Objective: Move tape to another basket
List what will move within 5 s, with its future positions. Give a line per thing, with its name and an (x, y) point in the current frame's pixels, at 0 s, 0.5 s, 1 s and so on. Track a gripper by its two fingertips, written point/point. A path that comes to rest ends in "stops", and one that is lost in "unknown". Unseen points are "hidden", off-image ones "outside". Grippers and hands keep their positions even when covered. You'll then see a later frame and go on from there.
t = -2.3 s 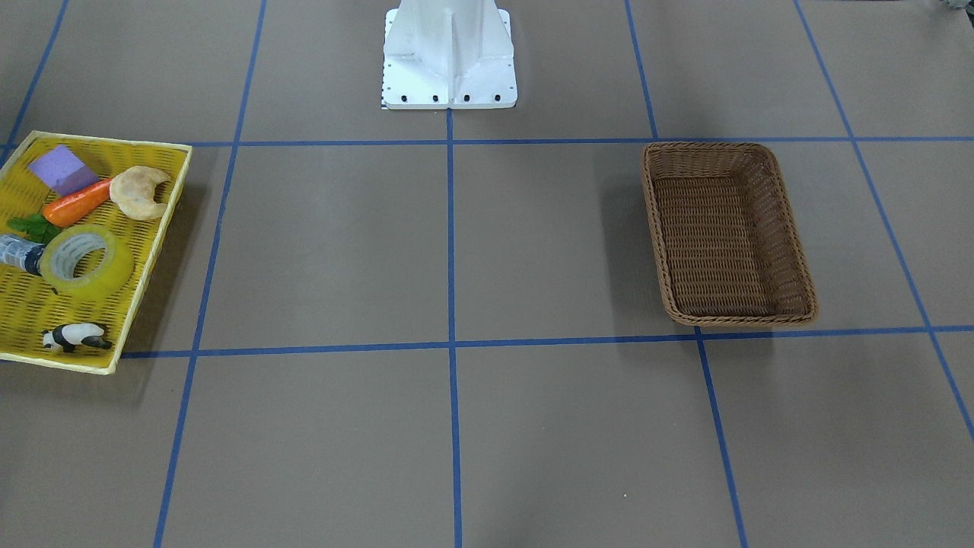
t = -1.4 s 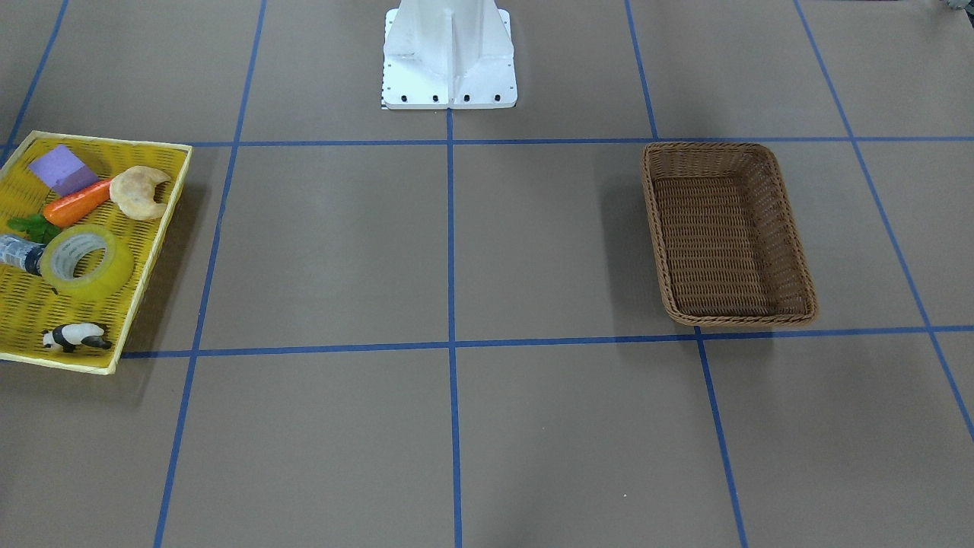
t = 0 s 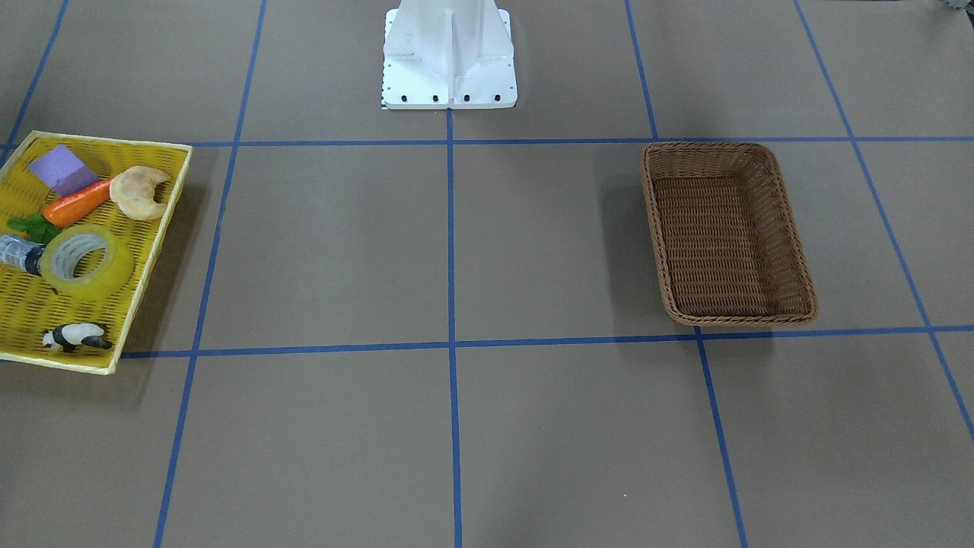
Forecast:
robot's right gripper: outside outside outside outside (41, 232)/outside (72, 240)/(17, 272) (81, 254)/(29, 286) (94, 253)/(45, 286) (95, 263)/(73, 279) (78, 262)/(67, 270) (62, 264)/(50, 273)

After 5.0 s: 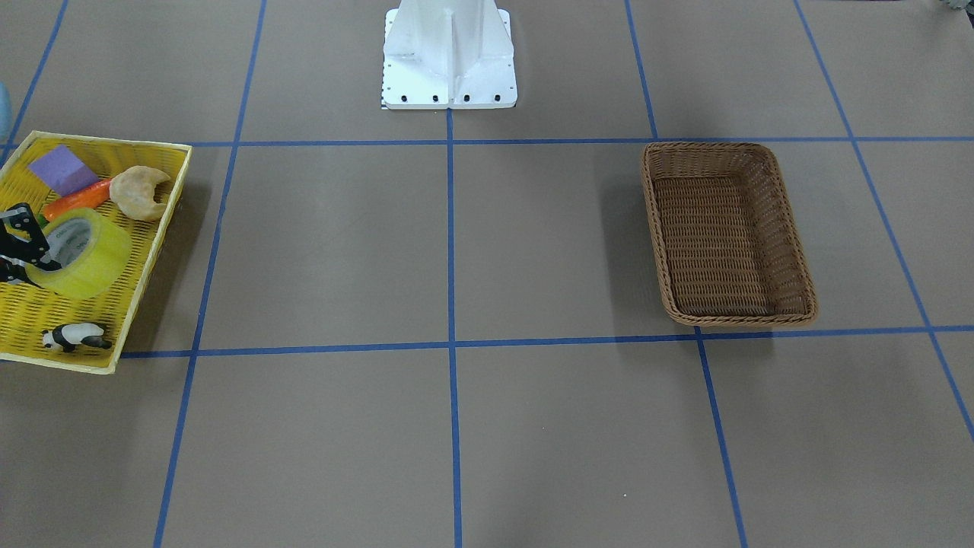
yellow tape roll: (81, 254) (184, 253) (280, 246) (357, 222) (421, 192) (448, 148) (475, 103) (494, 70) (499, 55) stops
robot's left gripper: outside outside outside outside outside (938, 229)/(937, 195) (795, 172)/(811, 133) (671, 143)/(676, 103) (577, 108)/(573, 65) (550, 87)/(546, 43) (528, 74)/(525, 35)
robot's right gripper: (64, 266)/(52, 275) (145, 275)/(132, 283) (267, 268)/(255, 275) (358, 249)/(347, 255) (408, 210)/(399, 218) (446, 161)/(439, 170) (468, 127)/(462, 138) (494, 89)/(488, 101) (497, 74)/(491, 87) (491, 79)/(486, 92) (491, 81)/(486, 94)

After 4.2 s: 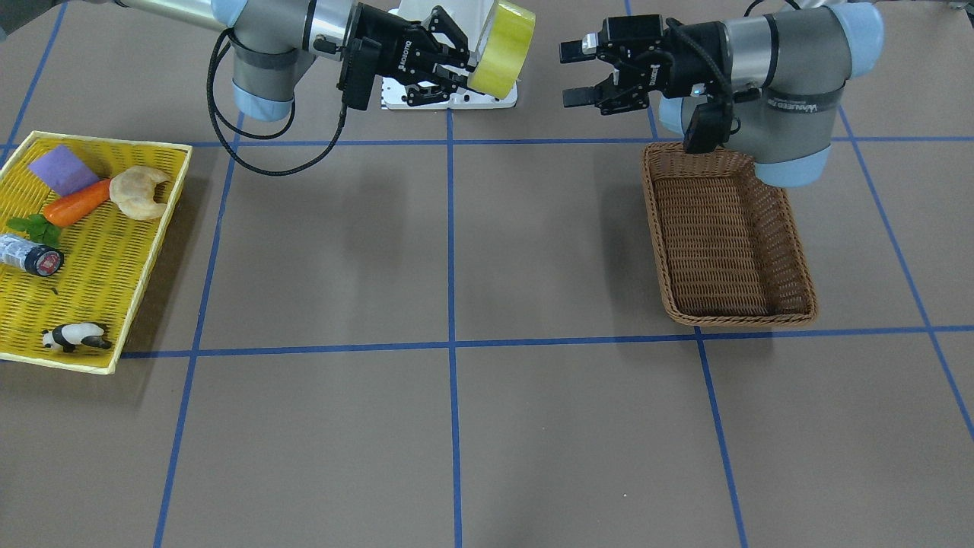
yellow tape roll: (501, 50) (499, 52) (497, 54) (496, 55) (496, 55) (496, 55) (499, 56) (502, 57) (505, 58) (508, 61) (566, 97)
robot's left gripper: (563, 98)/(559, 55) (544, 82)/(540, 40) (524, 71)/(521, 34) (511, 65)/(508, 31) (502, 56)/(499, 28) (499, 53)/(496, 30) (499, 52)/(496, 32) (498, 52)/(496, 33) (499, 48)/(498, 39) (501, 49)/(500, 40) (515, 69)/(514, 59)
robot's right gripper: (494, 76)/(489, 88) (491, 81)/(485, 93) (491, 81)/(485, 93) (491, 81)/(485, 93) (490, 82)/(485, 94) (491, 82)/(485, 94) (493, 78)/(486, 93) (495, 66)/(482, 99) (490, 54)/(468, 108) (473, 59)/(451, 112) (380, 129)/(355, 180)

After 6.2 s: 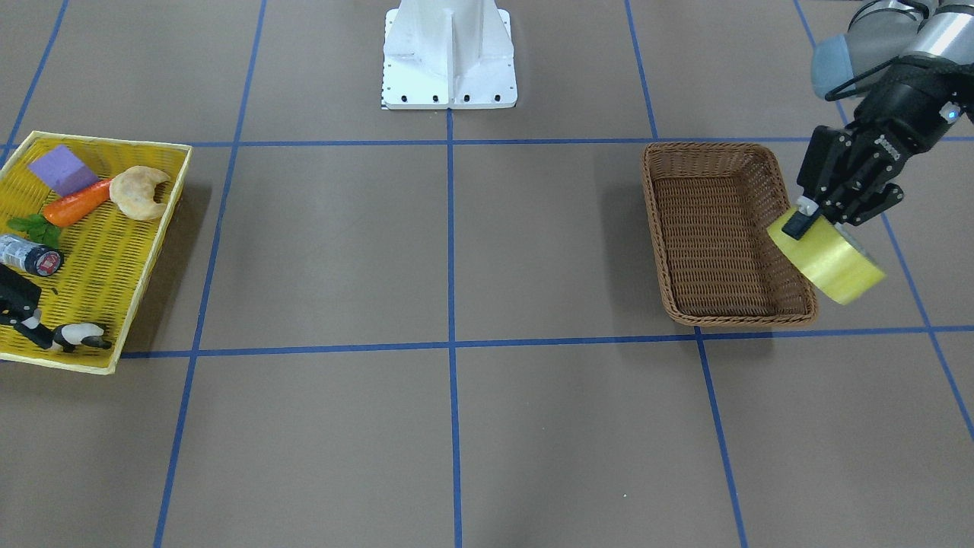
yellow tape roll: (826, 256) (823, 243) (811, 233) (776, 229) (740, 224) (729, 230) stops
robot's left gripper: (800, 244)/(789, 236) (841, 269)/(828, 267) (777, 226)/(764, 227) (734, 218)/(722, 220) (717, 230)/(705, 231) (730, 229)/(692, 233) (833, 222)/(772, 228) outside outside outside outside
robot's right gripper: (44, 340)/outside outside outside outside outside outside outside outside outside outside outside

